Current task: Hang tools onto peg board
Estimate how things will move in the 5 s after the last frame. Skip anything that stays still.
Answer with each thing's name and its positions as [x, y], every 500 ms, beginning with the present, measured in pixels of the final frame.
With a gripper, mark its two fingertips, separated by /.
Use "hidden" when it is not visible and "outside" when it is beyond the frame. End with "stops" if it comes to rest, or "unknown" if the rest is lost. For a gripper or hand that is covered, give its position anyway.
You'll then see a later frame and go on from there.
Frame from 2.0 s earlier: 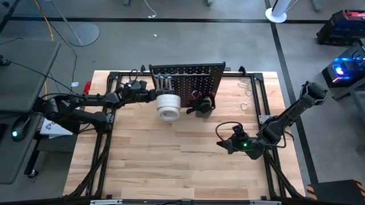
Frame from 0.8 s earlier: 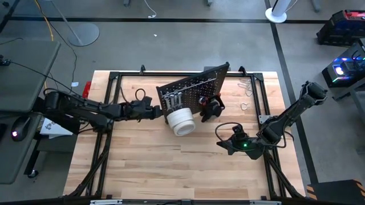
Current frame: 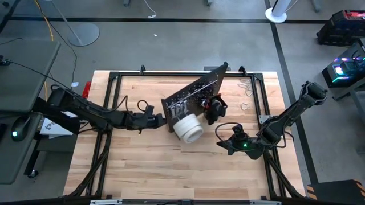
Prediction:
black tool with red tip: hidden hidden hidden hidden [182, 142] [183, 142] [183, 143] [191, 147] [209, 159] [217, 168] [205, 165]
robot's left gripper: [170, 120]/[170, 120] [170, 104]/[170, 104] [167, 101]/[167, 101] [163, 123]/[163, 123] [160, 140]/[160, 140] [157, 149]/[157, 149] [156, 152]/[156, 152] [155, 153]/[155, 153] [149, 159]/[149, 159] [150, 173]/[150, 173] [174, 168]/[170, 177]
robot's right gripper: [217, 143]/[217, 143] [216, 144]/[216, 144] [214, 140]/[214, 140] [216, 153]/[216, 153] [202, 163]/[202, 163] [190, 157]/[191, 155] [182, 147]/[189, 141] [186, 149]/[191, 145] [211, 162]/[212, 161] [231, 169]/[230, 168] [214, 161]/[214, 160]

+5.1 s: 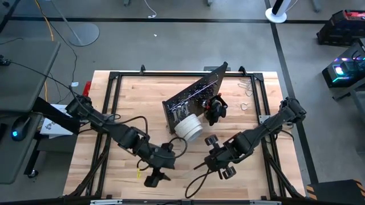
black tool with red tip: [202, 165] [195, 167] [189, 166] [188, 165] [184, 167] [174, 172] [184, 149] [187, 144] [192, 136] [215, 114] [235, 94]
robot's left gripper: [174, 169]/[170, 179] [177, 168]/[176, 179] [183, 167]/[183, 177] [185, 163]/[186, 169] [182, 167]/[182, 167] [162, 179]/[162, 180] [183, 156]/[183, 157] [185, 154]/[185, 154] [186, 148]/[186, 149] [168, 136]/[172, 144] [155, 139]/[158, 143]
robot's right gripper: [212, 160]/[211, 159] [203, 164]/[202, 163] [202, 164]/[202, 163] [200, 165]/[199, 164] [202, 164]/[201, 160] [221, 181]/[221, 169] [186, 169]/[189, 157] [184, 151]/[187, 140] [186, 138]/[186, 136] [213, 115]/[214, 114] [230, 90]/[231, 89]

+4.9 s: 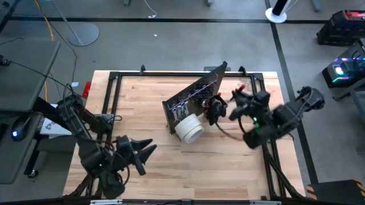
black pegboard: [194, 100] [194, 100] [194, 100] [194, 100] [194, 100] [194, 100] [194, 100] [194, 100] [193, 97] [193, 93] [192, 89]
black tool with red tip: [237, 94] [224, 93] [221, 91] [219, 92] [217, 94] [215, 95] [215, 95] [215, 95] [214, 94] [214, 92] [213, 90]
white tape rolls: [189, 128] [189, 128] [189, 128] [189, 128] [189, 128] [189, 128] [189, 128] [189, 128] [185, 125] [182, 121] [177, 114]
set of silver wrenches: [181, 113] [181, 113] [181, 113] [181, 113] [181, 113] [181, 113] [181, 113] [181, 113] [177, 108] [174, 103] [171, 96]
robot's left gripper: [153, 139]/[157, 144] [164, 139]/[169, 144] [168, 137]/[172, 143] [169, 132]/[174, 138] [172, 131]/[176, 137] [170, 135]/[171, 136] [169, 128]/[169, 128] [173, 121]/[173, 121] [172, 117]/[172, 117] [167, 109]/[167, 109] [162, 103]/[162, 103]
robot's right gripper: [232, 92]/[233, 92] [220, 93]/[221, 93] [220, 89]/[221, 88] [219, 90]/[221, 89] [214, 97]/[221, 91] [223, 95]/[229, 89] [224, 97]/[229, 91] [223, 94]/[228, 90] [226, 95]/[232, 91] [226, 96]/[232, 92] [225, 98]/[231, 94]

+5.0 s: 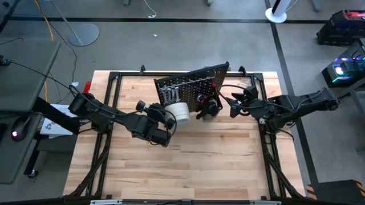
white tape rolls: [177, 115] [176, 105] [176, 102] stops
set of silver wrenches: [171, 97] [172, 89] [172, 86] stops
robot's left gripper: [163, 103]/[163, 103] [159, 96]/[159, 96] [156, 91]/[156, 91] [152, 91]/[152, 91] [151, 104]/[151, 104] [166, 135]/[166, 135] [160, 114]/[160, 114] [156, 112]/[156, 112] [155, 110]/[155, 110] [157, 108]/[157, 108] [157, 113]/[157, 113]
robot's right gripper: [225, 98]/[231, 94] [224, 99]/[229, 95] [224, 99]/[229, 96] [223, 100]/[229, 96] [222, 104]/[227, 99] [219, 110]/[222, 104] [226, 112]/[226, 112] [216, 117]/[216, 117] [215, 121]/[215, 121] [217, 121]/[217, 121] [219, 120]/[219, 120]

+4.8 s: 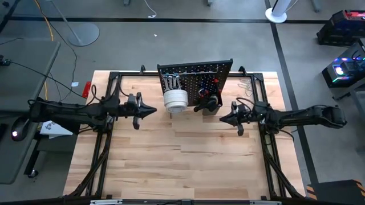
robot's left gripper: [157, 109]/[157, 109] [152, 120]/[152, 120] [148, 117]/[148, 117] [140, 111]/[140, 111] [144, 118]/[144, 118] stops
robot's right gripper: [219, 120]/[219, 120] [224, 122]/[224, 122] [225, 123]/[225, 123] [226, 124]/[226, 124] [226, 124]/[226, 124] [226, 124]/[226, 124] [224, 121]/[224, 121] [229, 120]/[229, 120] stops

